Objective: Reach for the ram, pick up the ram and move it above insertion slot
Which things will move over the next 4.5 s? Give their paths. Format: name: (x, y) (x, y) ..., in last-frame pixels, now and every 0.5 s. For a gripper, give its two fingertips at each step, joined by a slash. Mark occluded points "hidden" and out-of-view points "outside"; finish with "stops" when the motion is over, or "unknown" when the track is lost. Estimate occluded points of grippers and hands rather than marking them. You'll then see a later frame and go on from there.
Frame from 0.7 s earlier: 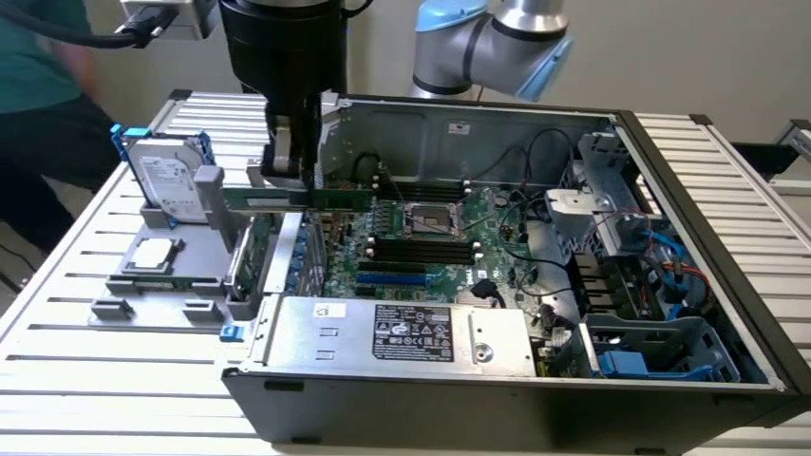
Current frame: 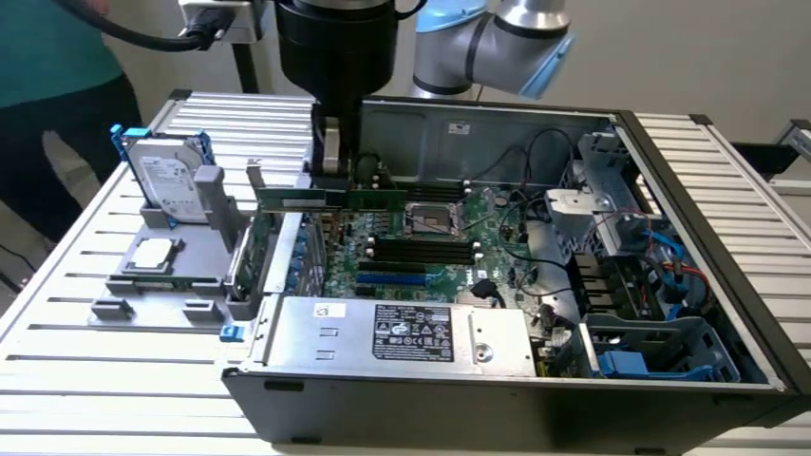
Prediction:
green RAM stick: (331, 200) (357, 200) (381, 198) (400, 192) (413, 184) (419, 177) (424, 172) (425, 168) stops
gripper: (336, 198)/(336, 201) (361, 198)/(361, 201) (386, 198)/(386, 201) (404, 192)/(404, 195) (417, 184)/(417, 187) (425, 176)/(426, 179) (429, 171)/(429, 174) (430, 169)/(431, 171) stops

